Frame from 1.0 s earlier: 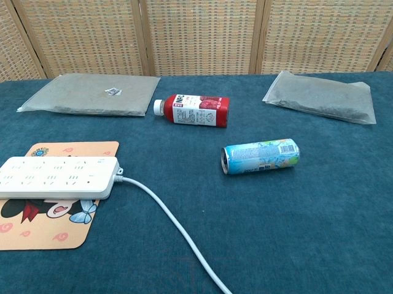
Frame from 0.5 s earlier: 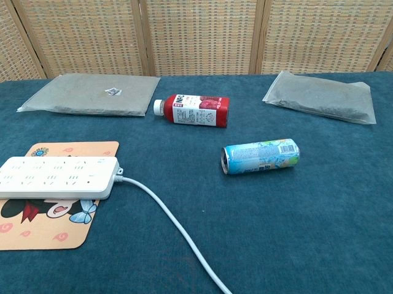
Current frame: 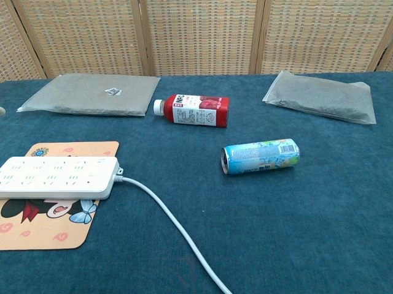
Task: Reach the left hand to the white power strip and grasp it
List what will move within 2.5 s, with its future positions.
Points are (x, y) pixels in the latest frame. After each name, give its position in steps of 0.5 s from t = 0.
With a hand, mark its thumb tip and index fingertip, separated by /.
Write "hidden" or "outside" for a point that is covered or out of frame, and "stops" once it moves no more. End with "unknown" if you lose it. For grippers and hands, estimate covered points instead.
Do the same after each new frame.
left robot hand: (0, 132)/(4, 112) (0, 147)/(19, 127) (27, 171)/(70, 154) (51, 181)/(89, 165) (61, 181)/(96, 171) (63, 183)/(98, 172)

